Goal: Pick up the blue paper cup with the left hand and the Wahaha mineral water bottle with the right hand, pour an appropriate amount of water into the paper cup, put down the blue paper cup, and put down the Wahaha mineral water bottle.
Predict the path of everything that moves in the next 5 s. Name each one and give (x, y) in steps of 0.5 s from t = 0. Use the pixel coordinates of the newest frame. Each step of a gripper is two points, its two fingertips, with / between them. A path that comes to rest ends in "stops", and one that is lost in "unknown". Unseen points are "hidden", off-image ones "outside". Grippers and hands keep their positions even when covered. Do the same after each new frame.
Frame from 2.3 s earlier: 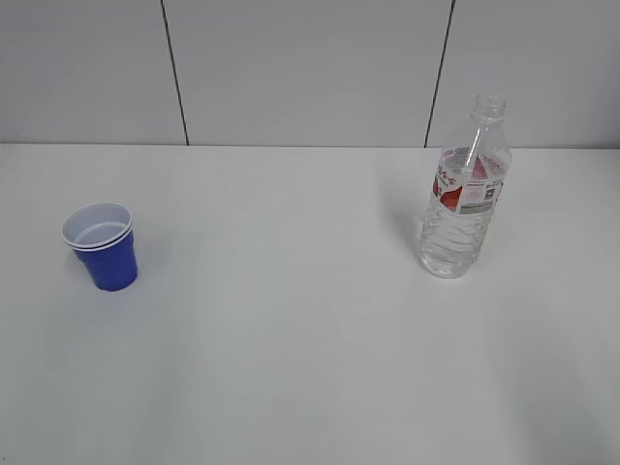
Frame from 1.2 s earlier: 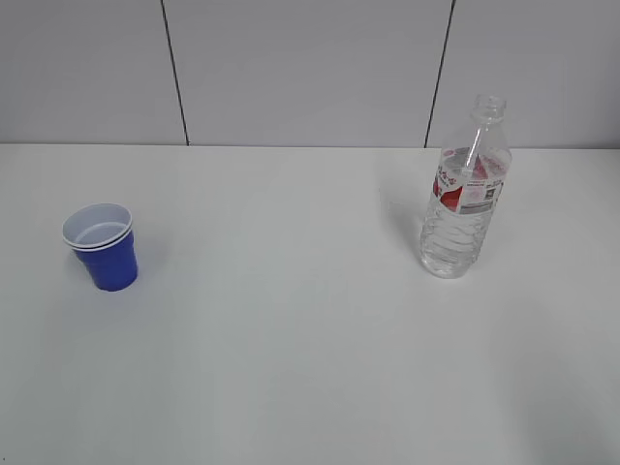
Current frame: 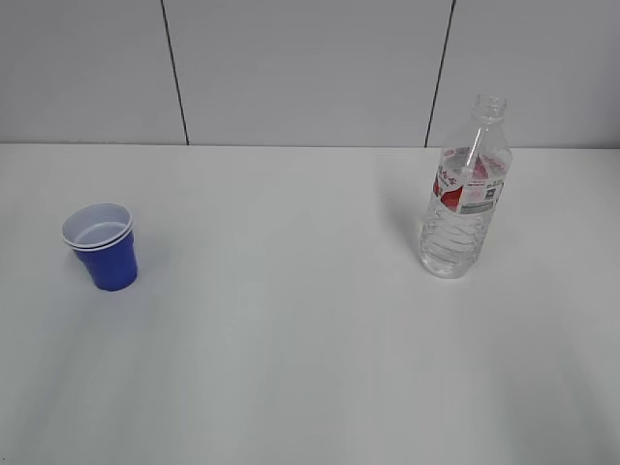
robot's left gripper: outside outside outside (10, 151)/(59, 162) (41, 186)/(87, 193) (29, 271)/(75, 272) (48, 291)/(92, 294) (54, 284)/(110, 288) (72, 286)/(128, 289) (74, 290)/(128, 292) (74, 290)/(128, 292)
robot's right gripper: outside outside outside (615, 112)/outside (618, 136)/outside (586, 120)/outside (580, 113)/outside (580, 113)/outside (580, 99)/outside stops

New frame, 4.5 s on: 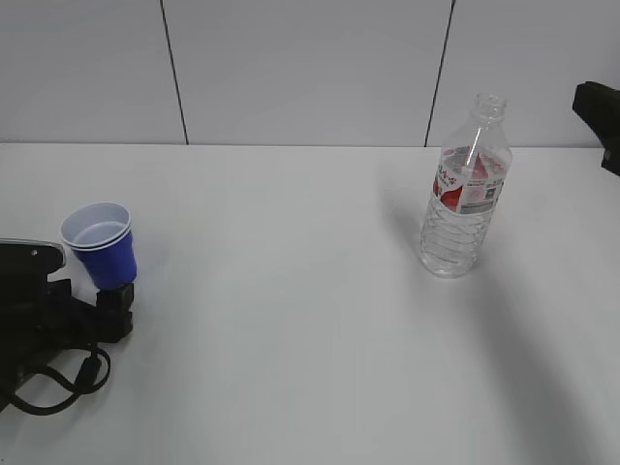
blue paper cup: (103, 247) (103, 247) (103, 247) (103, 246) (103, 245) (103, 245) (103, 245) (103, 245) (103, 242) (98, 228) (83, 201)
robot's left gripper: (74, 290)/(128, 292) (74, 290)/(128, 292) (86, 265)/(137, 265) (90, 255)/(140, 254) (94, 265)/(142, 264) (92, 265)/(140, 264) (95, 258)/(143, 256) (96, 256)/(143, 254) (102, 256)/(138, 254) (102, 237)/(138, 236) (91, 214)/(128, 218)

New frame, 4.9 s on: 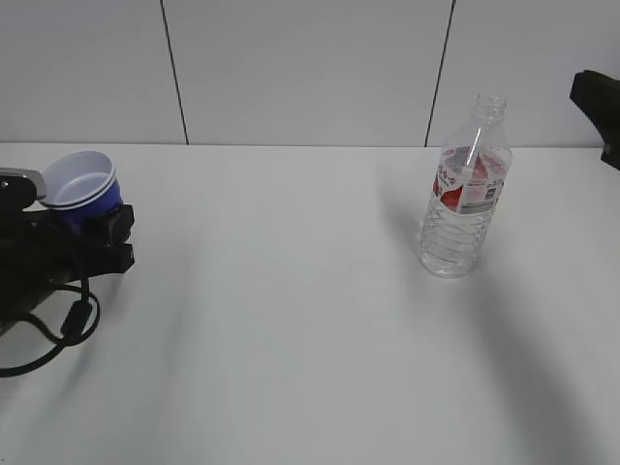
blue paper cup: (86, 201) (68, 201) (51, 201) (59, 215) (61, 213) (61, 204) (60, 199) stops
robot's left gripper: (93, 211)/(129, 214) (78, 213)/(116, 226) (66, 209)/(103, 224) (77, 223)/(113, 242) (81, 220)/(116, 239) (82, 206)/(118, 225) stops
robot's right gripper: (577, 86)/outside (577, 80)/outside (581, 29)/outside (548, 75)/(601, 55) (519, 63)/(566, 60) (490, 121)/(535, 106) (491, 157)/(534, 141) (504, 161)/(547, 150) (482, 199)/(526, 188) (475, 232)/(516, 222) (469, 234)/(510, 222)

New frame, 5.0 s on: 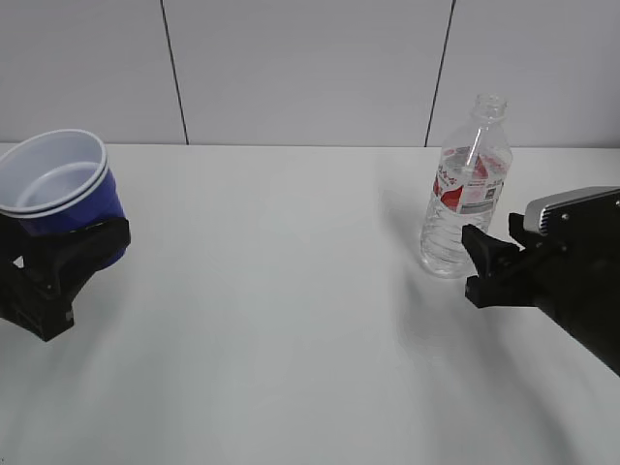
robot's right gripper: (467, 235)/(508, 223) (462, 235)/(523, 220) (459, 214)/(520, 200) (443, 215)/(499, 202) (444, 205)/(498, 196) (442, 202)/(492, 193) (436, 206)/(485, 197) (433, 211)/(486, 200) (428, 206)/(482, 195) (429, 197)/(479, 188) (429, 196)/(477, 188)

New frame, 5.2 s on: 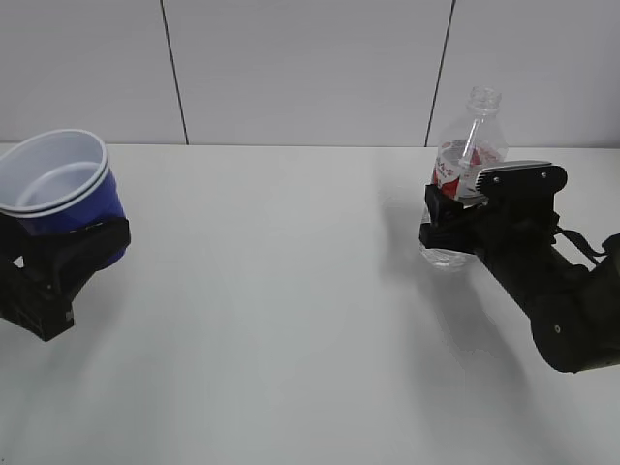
blue paper cup: (60, 199) (62, 200) (84, 211) (180, 194) (244, 190) (286, 205) (307, 205) (298, 187) (289, 183) (292, 192) (293, 189)
clear water bottle with red and white label: (463, 183) (463, 182) (464, 179) (475, 133) (463, 83) (441, 55) (419, 74) (414, 76) (408, 80) (402, 90) (397, 99)
robot's left gripper: (83, 205)/(119, 224) (83, 205)/(119, 224) (102, 219)/(136, 236) (197, 203)/(223, 221) (262, 193)/(280, 214) (303, 215)/(315, 239) (319, 212)/(334, 235) (308, 196)/(325, 214) (298, 194)/(317, 211) (302, 206)/(319, 224) (304, 203)/(321, 220)
robot's right gripper: (431, 196)/(475, 189) (432, 198)/(471, 191) (433, 192)/(473, 186) (449, 149)/(492, 142) (439, 104)/(482, 89) (416, 60)/(456, 28) (405, 86)/(437, 48) (407, 87)/(434, 47) (404, 90)/(427, 47) (399, 101)/(417, 58) (399, 113)/(412, 70)

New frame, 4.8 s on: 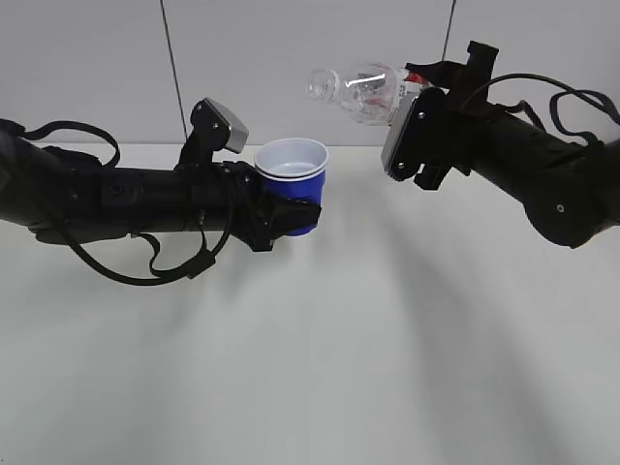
blue paper cup: (293, 186) (294, 193) (298, 195) (300, 197) (299, 198) (297, 198) (299, 199) stops
robot's left gripper: (302, 197)/(320, 214) (304, 203)/(321, 221) (310, 206)/(326, 225) (312, 209)/(327, 228) (312, 209)/(327, 227) (307, 207)/(323, 224) (310, 208)/(325, 227) (310, 212)/(325, 232) stops
robot's right gripper: (399, 109)/(414, 66) (400, 114)/(411, 71) (401, 114)/(409, 71) (401, 114)/(407, 71) (399, 107)/(404, 64) (395, 107)/(399, 65) stops

